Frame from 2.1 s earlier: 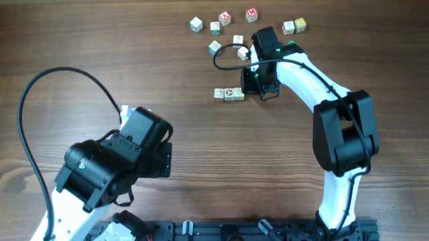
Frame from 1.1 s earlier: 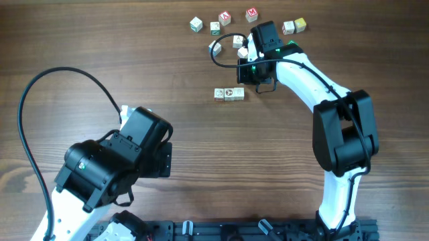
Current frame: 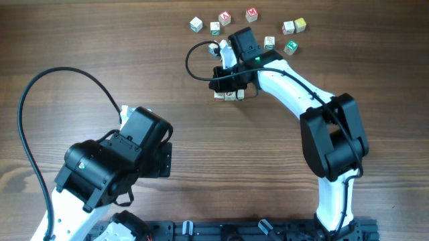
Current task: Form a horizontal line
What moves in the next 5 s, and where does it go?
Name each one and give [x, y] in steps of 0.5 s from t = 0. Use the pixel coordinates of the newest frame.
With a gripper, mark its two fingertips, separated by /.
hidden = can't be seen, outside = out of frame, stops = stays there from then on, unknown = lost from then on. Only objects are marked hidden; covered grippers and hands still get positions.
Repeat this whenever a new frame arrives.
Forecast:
robot's right gripper: [211, 87]/[211, 87] [215, 104]/[216, 104] [223, 103]/[224, 103] [228, 106]/[228, 106] [226, 104]/[227, 104] [221, 104]/[222, 104] [220, 104]/[221, 104] [221, 105]/[221, 105] [222, 104]/[222, 104] stops

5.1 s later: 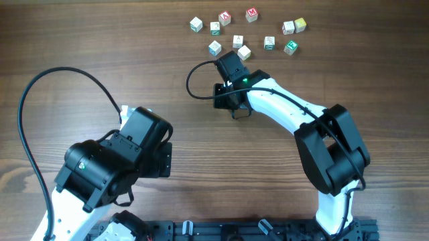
robot's right gripper: [223, 101]/[223, 101] [223, 101]/[223, 101] [226, 108]/[226, 108] [211, 94]/[211, 94] [200, 90]/[201, 90] [205, 90]/[205, 90] [209, 90]/[209, 90] [209, 90]/[209, 90] [211, 90]/[211, 90] stops

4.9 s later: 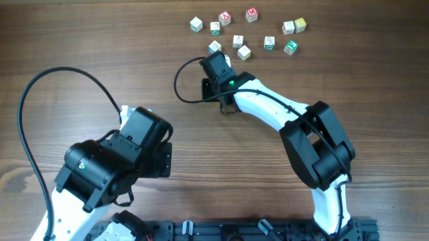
robot's right gripper: [213, 89]/[213, 89] [210, 86]/[210, 86] [209, 76]/[209, 76] [256, 72]/[257, 72] [260, 82]/[260, 82] [254, 80]/[255, 80] [247, 82]/[247, 82] [245, 83]/[245, 83] [248, 84]/[248, 84] [246, 86]/[246, 86] [246, 87]/[246, 87]

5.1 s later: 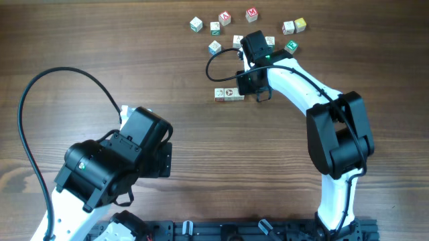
robot's right gripper: [247, 87]/[247, 87] [249, 92]/[250, 92] [249, 95]/[249, 94] [248, 96]/[249, 96] [246, 97]/[246, 97] [248, 97]/[248, 97] [271, 96]/[271, 96] [298, 67]/[333, 77] [328, 75]/[370, 80] [346, 68]/[392, 75] [353, 55]/[410, 53]

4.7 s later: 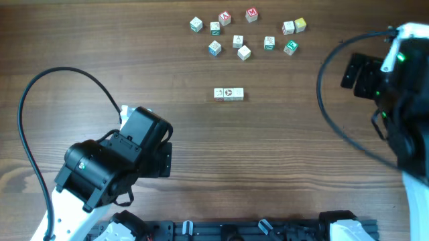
robot's left gripper: [117, 151]/[160, 155] [117, 151]/[160, 155] [117, 151]/[160, 154] [117, 151]/[160, 154] [117, 151]/[160, 154] [117, 151]/[160, 154] [116, 151]/[159, 154] [89, 151]/[131, 141] [102, 122]/[139, 120] [110, 128]/[146, 127] [109, 128]/[145, 127]
robot's right gripper: [355, 56]/[406, 63] [357, 69]/[415, 65] [327, 113]/[374, 104] [315, 120]/[351, 117] [312, 122]/[347, 121] stops

